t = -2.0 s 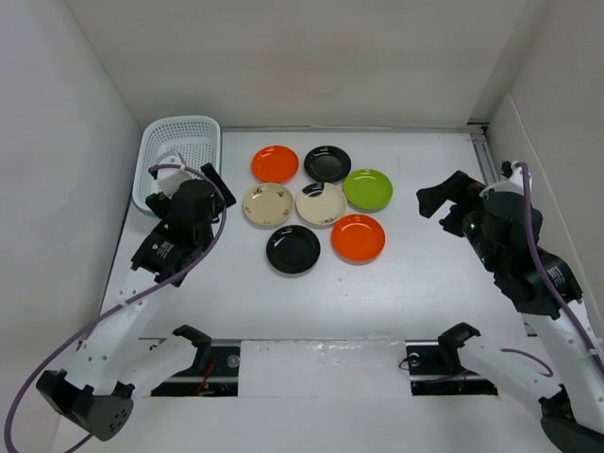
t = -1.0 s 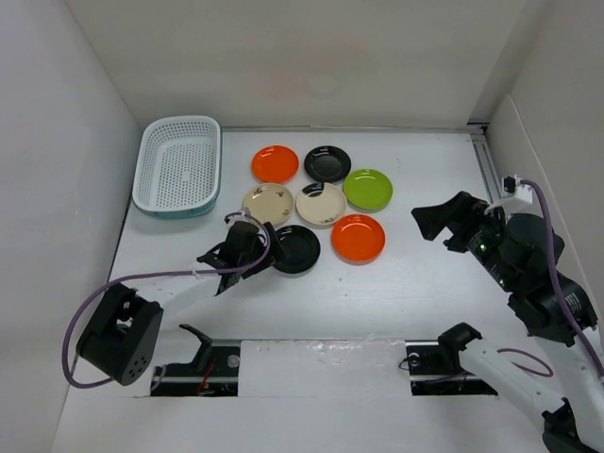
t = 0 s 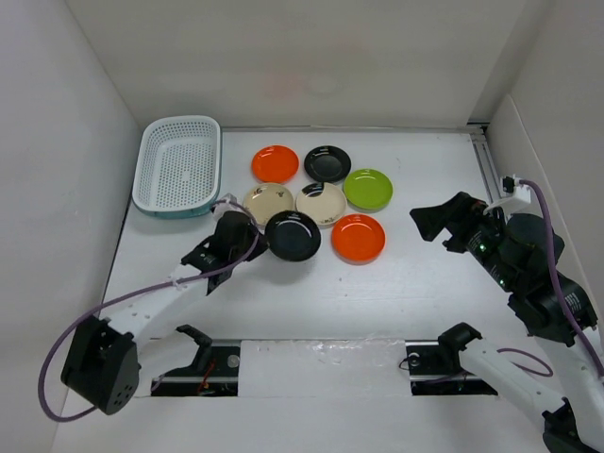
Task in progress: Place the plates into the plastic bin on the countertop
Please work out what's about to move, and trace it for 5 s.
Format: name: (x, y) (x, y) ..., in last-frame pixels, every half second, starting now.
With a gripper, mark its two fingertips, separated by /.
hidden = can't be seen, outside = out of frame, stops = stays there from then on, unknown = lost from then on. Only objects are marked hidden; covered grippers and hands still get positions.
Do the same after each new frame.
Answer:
black plate: (293, 236) (241, 158) (185, 126) (190, 154) hidden (192, 160) (192, 160) (192, 160) hidden (192, 160) hidden
beige floral plate: (268, 204) (268, 204) (268, 204) (268, 204) (268, 204) (268, 204) (268, 204) (271, 189) (244, 138) (203, 140) hidden
robot's left gripper: (266, 240)/(268, 239) (216, 169)/(218, 168) (166, 138)/(166, 137) (168, 169)/(181, 143) (194, 154)/(214, 127) (249, 250)/(271, 227) (258, 228)/(271, 207) (266, 219)/(266, 218) (259, 178)/(260, 176) (176, 156)/(177, 154) (175, 178)/(185, 153)
robot's right gripper: (414, 209)/(443, 217) (412, 210)/(440, 217) (403, 219)/(430, 223) (400, 219)/(426, 223) (393, 216)/(418, 220) (381, 217)/(406, 221) stops

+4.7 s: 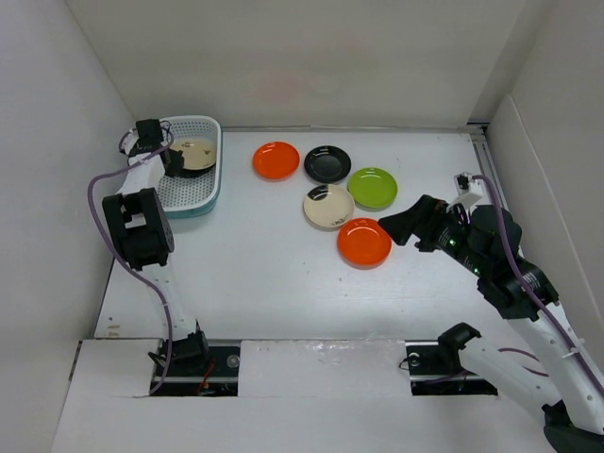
orange plate: (276, 160) (276, 160) (276, 160) (276, 160) (276, 160) (279, 159) (278, 135) (244, 132) (192, 155) stops
robot's left gripper: (180, 167)/(180, 166) (173, 171)/(186, 142) (268, 167)/(290, 145) (270, 200)/(287, 175) (270, 184)/(279, 163) (274, 179)/(274, 177) (270, 167)/(271, 166) (193, 134)/(194, 132) (181, 169)/(181, 168) (173, 175)/(185, 146) (280, 174)/(305, 161)

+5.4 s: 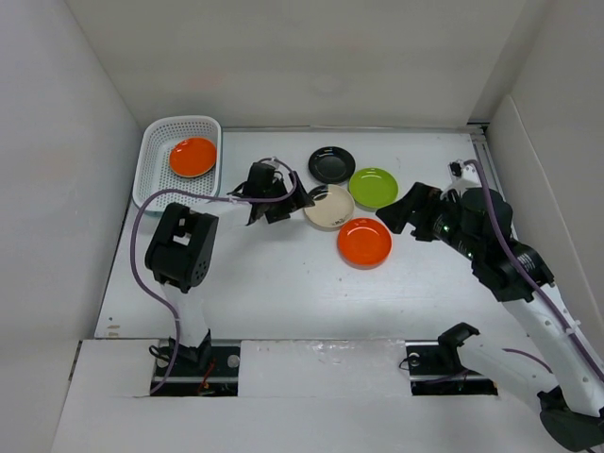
cream plate with dark patch: (328, 206) (329, 206) (317, 195) (252, 150) (191, 150) (191, 157) stops
black plate: (331, 165) (331, 165) (331, 165) (331, 165) (331, 165) (331, 165) (331, 165) (331, 165) (327, 162) (303, 146) (187, 112)
robot's left gripper: (290, 214)/(313, 203) (302, 208)/(311, 204) (305, 207)/(306, 206) (226, 155)/(227, 154) (174, 161)/(175, 160) (170, 161)/(186, 134) (296, 180)/(320, 167) (299, 181)/(320, 168) (311, 167)/(315, 164) (289, 158)/(290, 157) (158, 130)/(159, 129)
robot's right gripper: (379, 211)/(406, 216) (378, 213)/(405, 217) (380, 215)/(406, 218) (377, 215)/(403, 218) (369, 215)/(395, 215) (371, 215)/(396, 215) (382, 205)/(409, 213) (409, 201)/(435, 211) (412, 203)/(438, 214) (411, 204)/(437, 215) (402, 207)/(426, 215)

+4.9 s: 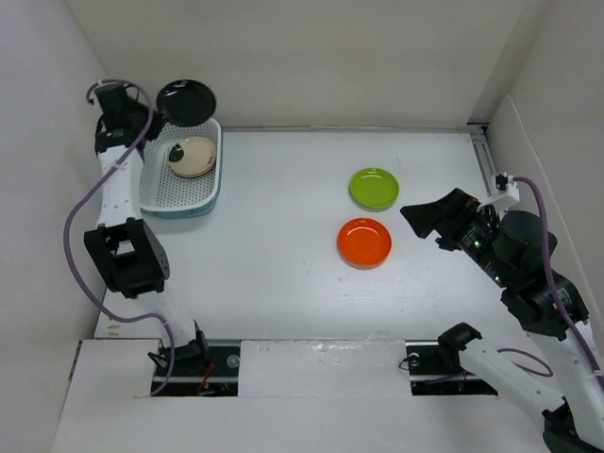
black plate: (186, 103) (193, 156) stops
green plate: (373, 188) (373, 188) (373, 188) (373, 188) (373, 188) (373, 188) (361, 186) (230, 120) (174, 149) (188, 152) (192, 153)
robot's left gripper: (168, 119)/(169, 118) (174, 167)/(175, 166) (164, 159)/(178, 131) (321, 162)/(348, 156) (332, 195)/(357, 189) (348, 187)/(360, 183) (354, 186)/(355, 185) (212, 112)/(213, 110) (155, 162)/(156, 161) (165, 173)/(175, 151) (243, 139)/(268, 121)
robot's right gripper: (404, 207)/(428, 216) (398, 210)/(421, 217) (404, 213)/(426, 218) (411, 209)/(435, 216) (419, 219)/(442, 226) (421, 221)/(443, 227) (420, 221)/(443, 228) (412, 220)/(436, 226) (394, 217)/(417, 222) (395, 221)/(418, 226) (399, 217)/(423, 225)

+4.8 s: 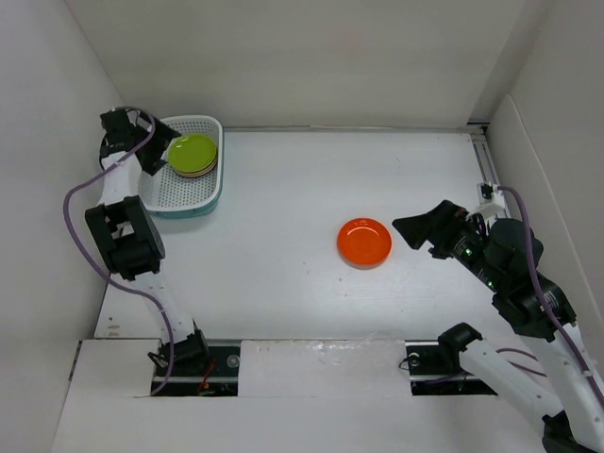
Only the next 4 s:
orange plate: (364, 242) (364, 242) (364, 242) (330, 206) (285, 167) (205, 140) (190, 155) stops
robot's left gripper: (167, 160)/(181, 134) (323, 213)/(353, 208) (327, 231)/(353, 227) (341, 232)/(342, 232) (259, 162)/(260, 161) (174, 149)/(174, 148) (159, 163)/(175, 137) (140, 164)/(168, 139) (158, 232)/(190, 214)
robot's right gripper: (395, 220)/(419, 226) (417, 212)/(440, 221) (423, 220)/(445, 228) (415, 223)/(438, 230) (401, 220)/(424, 226) (381, 217)/(404, 224) (380, 217)/(404, 222) (414, 200)/(444, 208) (459, 223)/(489, 226)

